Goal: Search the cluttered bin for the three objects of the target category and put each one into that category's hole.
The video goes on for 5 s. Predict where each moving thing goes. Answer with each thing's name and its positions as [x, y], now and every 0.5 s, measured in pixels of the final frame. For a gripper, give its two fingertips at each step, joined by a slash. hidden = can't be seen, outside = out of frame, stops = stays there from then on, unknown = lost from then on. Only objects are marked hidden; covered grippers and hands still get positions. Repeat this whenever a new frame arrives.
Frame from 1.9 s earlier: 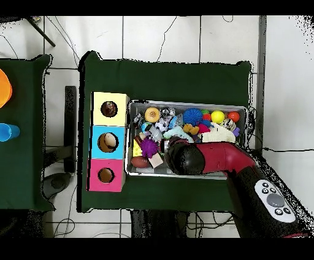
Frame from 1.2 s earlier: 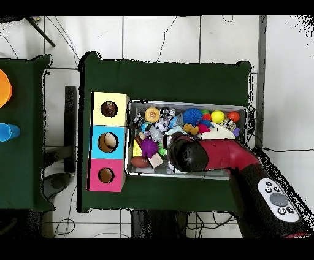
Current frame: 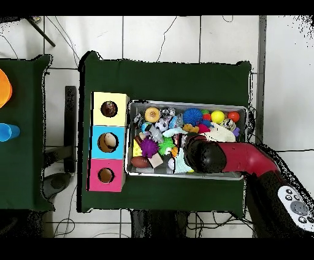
colorful crumpled wrapper: hidden hidden hidden hidden hidden [171, 147] [161, 156] [152, 167] [152, 169] stops
gripper: [183, 135]/[192, 136] [181, 136]/[191, 136] [176, 137]/[181, 137] [177, 138]/[177, 138] [177, 140]/[177, 140] [166, 151]/[166, 151] [147, 170]/[147, 170] [143, 179]/[143, 179] [142, 177]/[142, 177] [140, 173]/[140, 173] [139, 172]/[139, 172]

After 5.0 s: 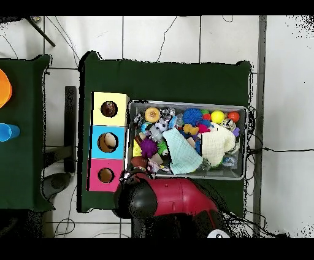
colorful crumpled wrapper: [151, 170] [148, 173] [146, 176] [142, 178] [136, 180] [128, 180] [120, 178] [116, 173] [110, 169] [107, 167] [105, 165]
gripper: [139, 172]/[139, 172] [138, 171]/[138, 171] [137, 172]/[137, 172] [134, 175]/[134, 175] [125, 178]/[125, 178] [116, 180]/[116, 180] [112, 176]/[112, 176] [108, 169]/[108, 169] [102, 165]/[102, 165] [100, 163]/[100, 163] [99, 161]/[99, 161]

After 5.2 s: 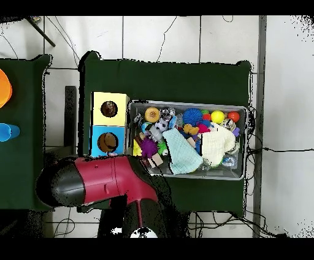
colorful crumpled wrapper: [104, 163] [100, 161] [98, 162] [100, 161] [100, 159] [97, 155] [92, 154] [93, 149] [95, 142] [97, 135] [97, 129]
gripper: [99, 160]/[99, 160] [94, 156]/[94, 156] [91, 157]/[91, 157] [92, 155]/[92, 155] [94, 154]/[94, 154] [92, 149]/[92, 149] [82, 149]/[82, 149] [80, 144]/[80, 144] [83, 138]/[83, 138] [85, 129]/[85, 129] [87, 122]/[87, 122]

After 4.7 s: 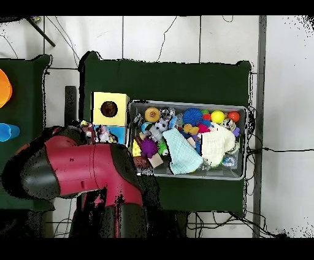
colorful crumpled wrapper: [97, 133] [98, 127] [99, 119] [102, 112] [107, 107] [115, 103] [114, 102] [109, 105] stops
gripper: [86, 125]/[86, 125] [88, 118]/[88, 118] [89, 110]/[89, 110] [93, 101]/[93, 101] [105, 94]/[105, 94] [117, 87]/[117, 87] [112, 96]/[112, 96] [108, 112]/[108, 112] [114, 114]/[114, 114] stops

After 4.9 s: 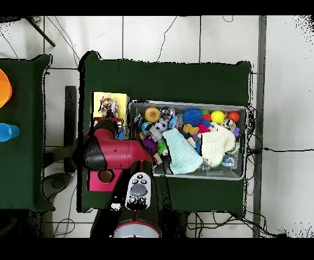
gripper: [114, 113]/[114, 113] [115, 109]/[115, 109] [115, 109]/[115, 109] [115, 108]/[115, 108] [115, 108]/[115, 108] [116, 108]/[116, 108] [116, 108]/[116, 108] [110, 107]/[115, 107] [110, 107]/[117, 107] [110, 107]/[117, 107] [112, 109]/[116, 109]

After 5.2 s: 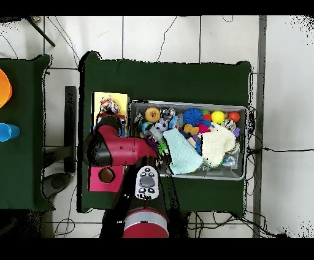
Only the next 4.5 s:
gripper: [116, 109]/[117, 109] [116, 109]/[116, 109] [113, 115]/[113, 115] [111, 121]/[111, 121] [112, 122]/[112, 122] [115, 122]/[115, 122] [114, 116]/[114, 116] [110, 119]/[110, 119] [108, 114]/[108, 114] [108, 106]/[108, 106]

